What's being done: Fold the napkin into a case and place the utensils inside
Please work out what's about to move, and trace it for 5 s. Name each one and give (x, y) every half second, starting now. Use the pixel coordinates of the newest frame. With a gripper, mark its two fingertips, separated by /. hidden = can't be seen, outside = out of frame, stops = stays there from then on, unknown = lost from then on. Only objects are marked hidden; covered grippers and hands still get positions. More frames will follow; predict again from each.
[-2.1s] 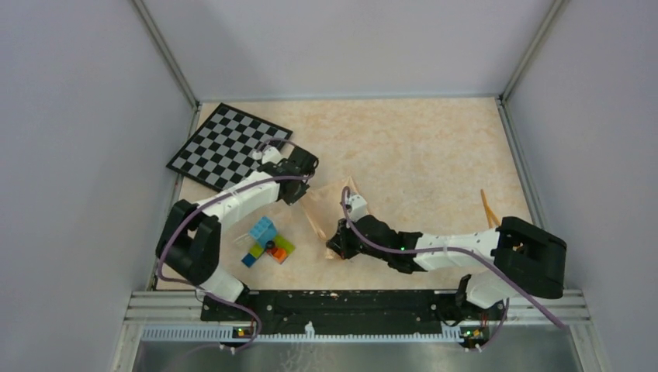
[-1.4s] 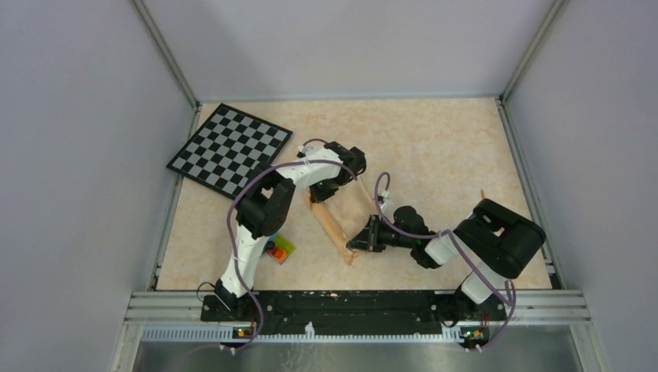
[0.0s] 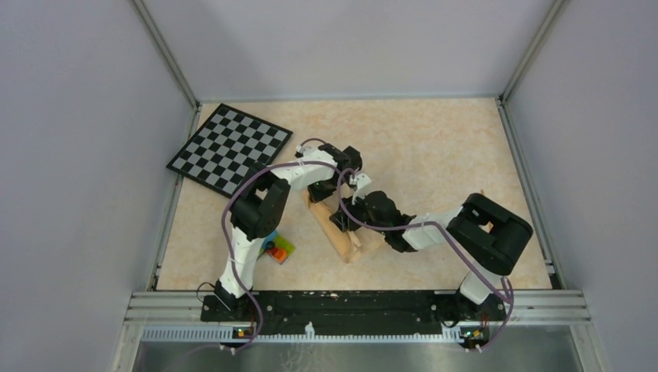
robot's left gripper: (312, 200)/(312, 200) (314, 201)/(314, 201) (313, 199)/(330, 191) (315, 191)/(341, 183) (314, 188)/(338, 181) (331, 192)/(339, 189) (337, 198)/(340, 197) (338, 202)/(339, 202) (336, 197)/(338, 196) (336, 201)/(336, 201) (336, 203)/(336, 203)
robot's right gripper: (330, 217)/(339, 211) (335, 214)/(335, 214) (340, 217)/(341, 217) (347, 217)/(347, 217) (356, 220)/(357, 220) (362, 222)/(362, 222) (357, 225)/(357, 225) (355, 223)/(355, 223) (358, 222)/(358, 222) (358, 222)/(359, 222) (353, 220)/(362, 219)

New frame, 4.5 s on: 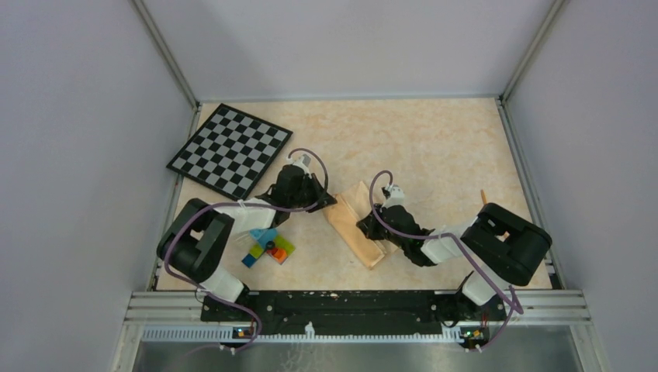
robot's left gripper: (336, 201)/(336, 201) (335, 204)/(335, 204) (336, 203)/(336, 203) (338, 202)/(338, 202) (340, 202)/(340, 202) (345, 194)/(345, 194) (334, 186)/(347, 186) (351, 210)/(366, 215) (377, 236)/(399, 241) (382, 241)/(397, 244) (367, 249)/(367, 249)
robot's right gripper: (358, 222)/(359, 222) (355, 222)/(361, 222) (324, 221)/(332, 216) (335, 240)/(341, 237) (355, 262)/(360, 260) (365, 256)/(374, 255) (402, 222)/(413, 226) (388, 241)/(393, 243) (425, 218)/(441, 230) (431, 216)/(445, 227) (403, 221)/(419, 231)

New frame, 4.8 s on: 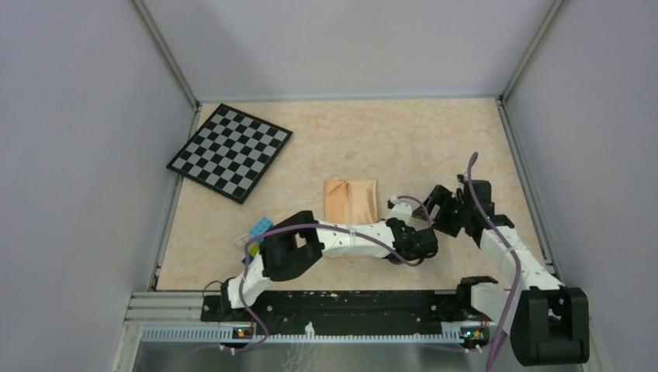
peach cloth napkin: (353, 219) (359, 226) (363, 228) (368, 228) (380, 227) (378, 228) (364, 232) (361, 233) (364, 231) (364, 232) (360, 235)
robot's left gripper: (377, 245)/(379, 245) (378, 246)/(378, 246) (385, 248)/(385, 248) (392, 247)/(392, 247) (414, 250)/(414, 250) (392, 252)/(392, 252) (379, 257)/(379, 257) (365, 260)/(377, 265) (341, 215)/(341, 215) (342, 211)/(342, 211) (347, 209)/(347, 209)
robot's right gripper: (414, 214)/(431, 225) (386, 218)/(398, 227) (381, 209)/(387, 216) (386, 209)/(386, 209) (406, 203)/(406, 203) (398, 203)/(399, 203) (372, 206)/(372, 206) (367, 202)/(368, 202) (367, 202)/(367, 202) (364, 201)/(364, 201) (346, 209)/(346, 209)

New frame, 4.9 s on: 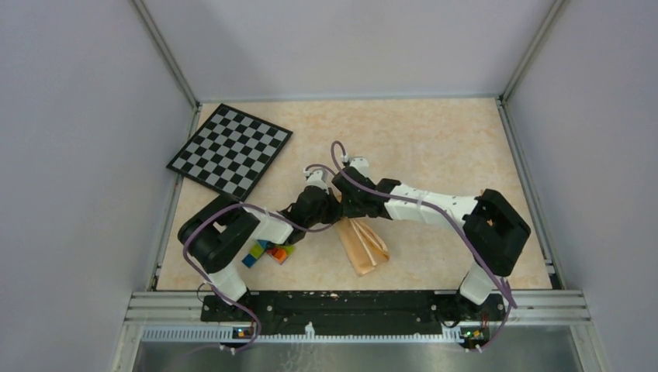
robot's left gripper: (346, 209)/(346, 209) (346, 214)/(346, 214) (343, 209)/(354, 209) (350, 220)/(359, 220) (336, 233)/(350, 236) (346, 234)/(361, 236) (354, 225)/(366, 226) (348, 236)/(348, 236) (350, 235)/(350, 235) (350, 236)/(350, 236) (342, 234)/(354, 235)
robot's right gripper: (348, 210)/(348, 209) (346, 213)/(346, 213) (350, 210)/(350, 210) (355, 220)/(355, 220) (349, 210)/(349, 210) (348, 208)/(348, 208) (348, 207)/(348, 207) (345, 208)/(357, 210) (347, 202)/(360, 203) (346, 204)/(355, 204) (349, 202)/(349, 202)

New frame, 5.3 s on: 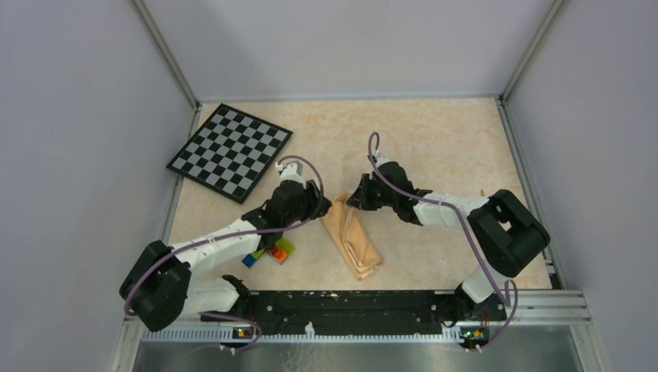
robot's left gripper: (320, 206)/(331, 203) (333, 202)/(336, 201) (329, 202)/(333, 201) (325, 202)/(330, 201) (322, 207)/(332, 206) (331, 205)/(336, 206) (330, 205)/(334, 207) (331, 206)/(332, 206) (330, 201)/(330, 201) (325, 203)/(335, 206) (323, 206)/(332, 209)
robot's right gripper: (348, 201)/(348, 201) (340, 199)/(340, 199) (334, 206)/(338, 205) (332, 205)/(341, 204) (337, 205)/(337, 205) stops

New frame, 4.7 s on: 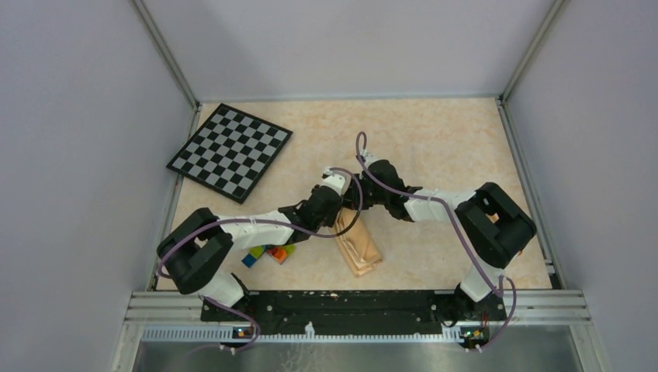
robot's left gripper: (323, 207)/(333, 211) (324, 204)/(330, 206) (328, 204)/(328, 204) (326, 205)/(326, 205) (326, 206)/(326, 206) (326, 206)/(326, 206) (325, 207)/(325, 207) stops
robot's right gripper: (339, 203)/(339, 203) (338, 202)/(338, 202) (335, 206)/(335, 206) (329, 213)/(330, 213) (328, 207)/(333, 206) (327, 208)/(327, 208) (323, 214)/(323, 214) (324, 204)/(330, 204) (325, 206)/(327, 206) (318, 213)/(319, 213) (329, 204)/(331, 204)

